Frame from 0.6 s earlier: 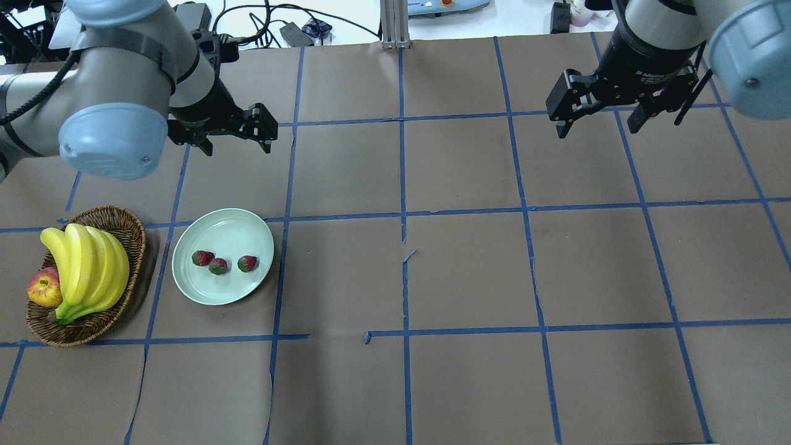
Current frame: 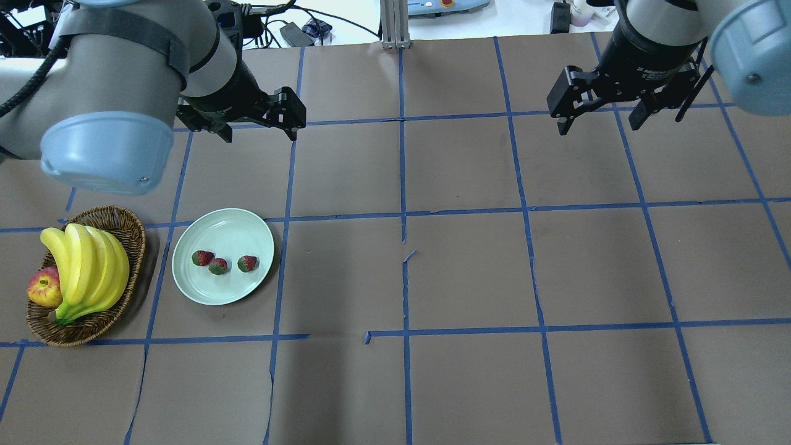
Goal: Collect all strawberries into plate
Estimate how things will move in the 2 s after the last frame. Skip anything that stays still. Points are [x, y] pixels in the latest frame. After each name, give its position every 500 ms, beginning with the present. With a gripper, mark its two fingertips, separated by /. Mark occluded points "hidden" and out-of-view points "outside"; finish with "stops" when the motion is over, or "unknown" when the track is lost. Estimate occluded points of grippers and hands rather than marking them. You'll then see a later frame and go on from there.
robot's left gripper: [233, 137]/[292, 134] [219, 123]/[281, 121] [220, 132]/[283, 129] [220, 147]/[282, 146] [218, 145]/[280, 144]
robot's right gripper: [563, 129]/[629, 125] [563, 128]/[629, 124] [564, 126]/[630, 122] [568, 112]/[635, 108] [568, 113]/[635, 109]

